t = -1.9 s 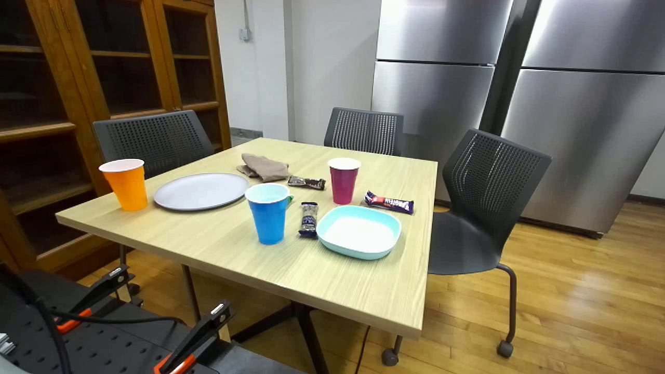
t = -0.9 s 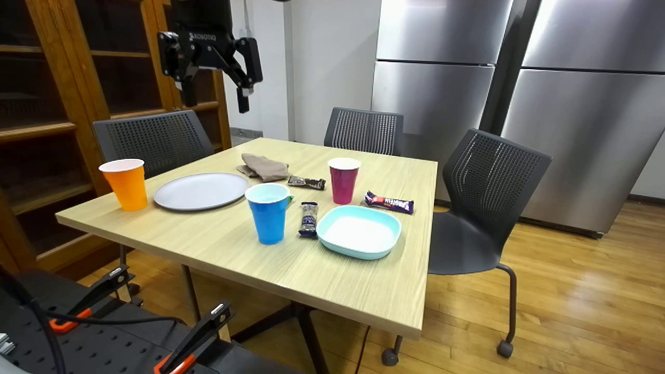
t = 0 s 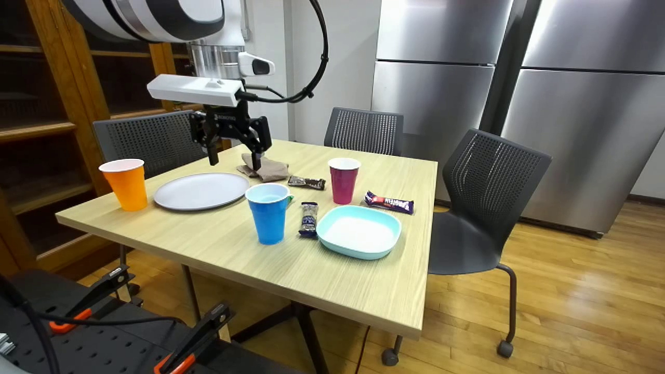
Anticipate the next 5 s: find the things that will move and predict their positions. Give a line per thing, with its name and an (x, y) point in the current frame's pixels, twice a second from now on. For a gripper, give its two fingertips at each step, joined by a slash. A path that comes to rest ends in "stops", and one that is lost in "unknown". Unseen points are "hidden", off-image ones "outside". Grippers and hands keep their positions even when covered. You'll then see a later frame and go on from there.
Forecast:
blue plastic cup: (269, 213) (269, 213) (269, 213) (269, 213) (269, 213) (269, 213) (270, 212) (270, 205) (263, 190) (249, 181) (235, 172)
gripper: (257, 167)/(216, 163) (260, 182)/(223, 178) (266, 194)/(230, 191) (266, 195)/(231, 192) (266, 195)/(231, 192) (260, 198)/(238, 197) (253, 198)/(251, 198) (257, 196)/(255, 196) (247, 173)/(245, 173) (218, 159)/(216, 159) (211, 156)/(209, 156)

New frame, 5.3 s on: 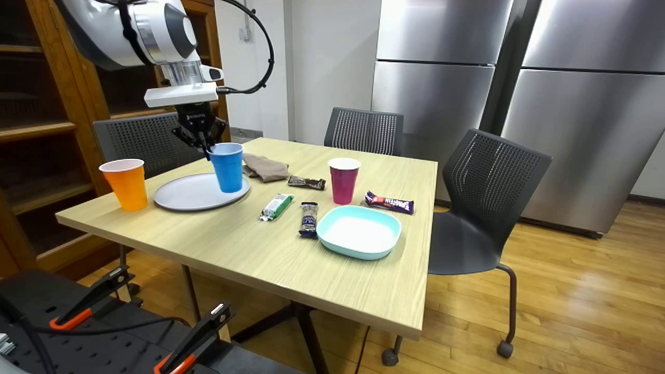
blue plastic cup: (228, 167) (224, 173) (223, 176) stops
gripper: (212, 159)/(210, 159) (210, 163)/(208, 163) (205, 170)/(204, 170) (212, 168)/(196, 171) (219, 150)/(187, 157) (209, 141)/(175, 147) (208, 141)/(174, 147) (198, 144)/(163, 149) (177, 146)/(141, 150) (168, 153)/(130, 157) (163, 165)/(125, 166)

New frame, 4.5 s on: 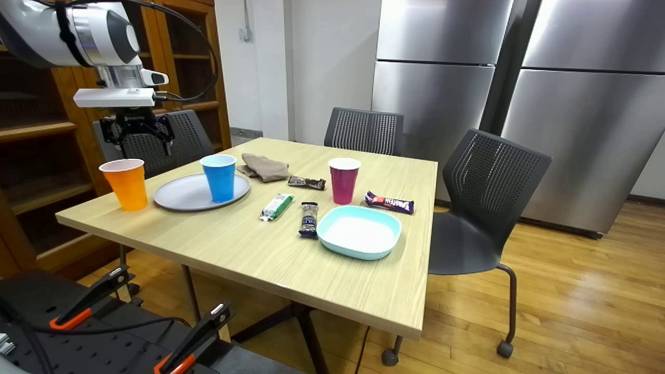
orange plastic cup: (127, 185) (127, 185) (126, 185) (119, 184) (119, 175) (136, 161) (160, 149) (177, 148) (185, 154) (189, 159) (194, 165)
gripper: (167, 154)/(130, 157) (163, 166)/(125, 167) (154, 171)/(133, 172) (134, 176)/(133, 176) (133, 169)/(132, 169) (150, 151)/(149, 151) (174, 139)/(173, 139) (189, 142)/(188, 142) (200, 148)/(199, 148) (207, 153)/(206, 153) (207, 159)/(206, 158)

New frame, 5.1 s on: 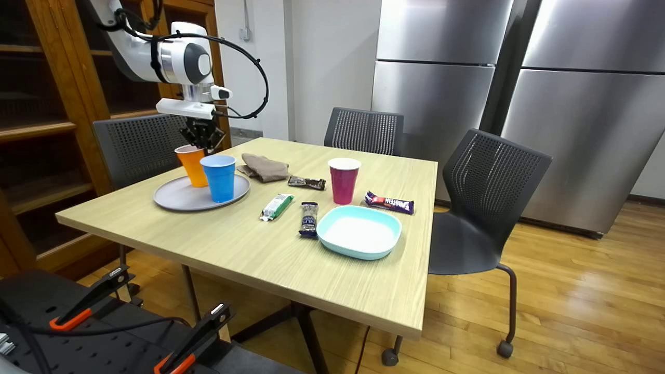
gripper: (208, 159)/(205, 159) (214, 150)/(195, 149) (217, 128)/(188, 126) (232, 116)/(203, 118) (232, 118)/(203, 120) (240, 120)/(212, 121) (262, 124)/(234, 123) (276, 137)/(249, 134) (288, 156)/(260, 153) (287, 178)/(260, 173) (293, 191)/(267, 186)

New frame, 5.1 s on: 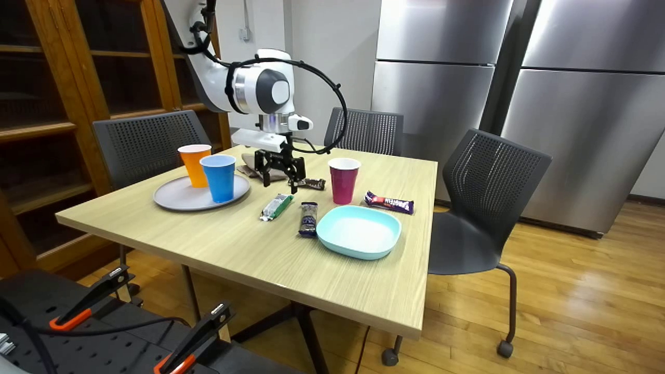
green and white snack bar: (276, 207) (276, 207) (276, 207) (274, 207) (270, 196) (273, 175) (276, 171) (300, 175) (319, 181) (335, 189) (352, 196)
gripper: (294, 193)/(267, 187) (292, 204)/(265, 198) (292, 209)/(265, 204) (286, 209)/(272, 206) (281, 198)/(269, 195) (283, 177)/(271, 175) (289, 172)/(277, 170) (310, 175)/(299, 172) (329, 182)/(317, 178) (346, 190)/(334, 185) (365, 201)/(352, 196)

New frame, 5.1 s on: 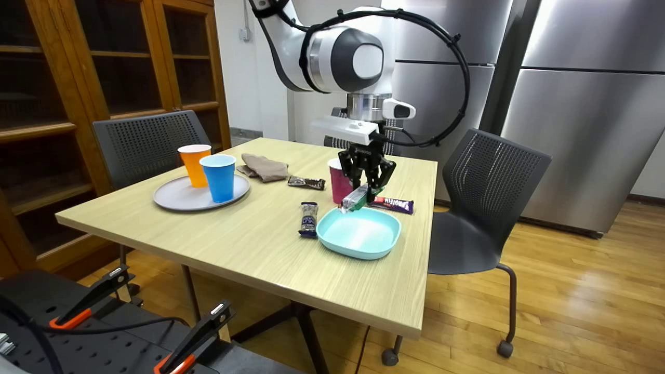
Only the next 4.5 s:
green and white snack bar: (356, 198) (366, 211) (375, 228) (379, 235) stops
gripper: (370, 202)/(357, 197) (379, 213)/(366, 209) (389, 228)/(376, 222) (403, 226)/(373, 215) (398, 193)/(366, 184) (386, 175)/(355, 167) (386, 176)/(356, 168) (386, 178)/(356, 170) (397, 183)/(371, 173) (397, 190)/(378, 178)

